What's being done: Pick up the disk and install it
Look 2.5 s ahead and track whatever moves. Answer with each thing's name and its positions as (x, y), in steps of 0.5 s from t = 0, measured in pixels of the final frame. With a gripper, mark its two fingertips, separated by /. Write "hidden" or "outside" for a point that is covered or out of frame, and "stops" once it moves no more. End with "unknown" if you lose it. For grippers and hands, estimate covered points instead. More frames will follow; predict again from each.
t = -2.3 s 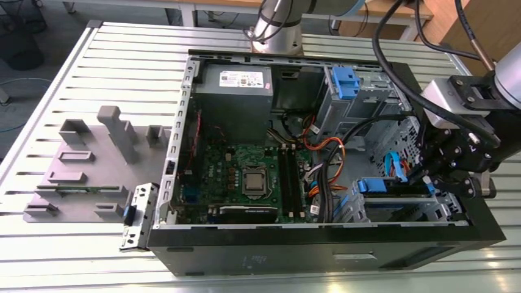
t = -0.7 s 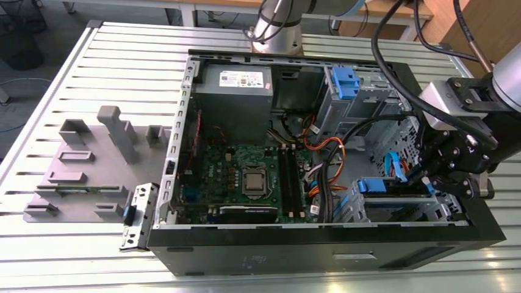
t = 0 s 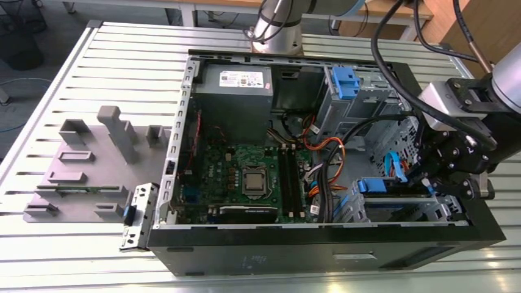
black robot gripper: (403, 180)/(406, 184) (405, 178)/(408, 182) (410, 173)/(413, 178) (416, 168)/(419, 173) stops

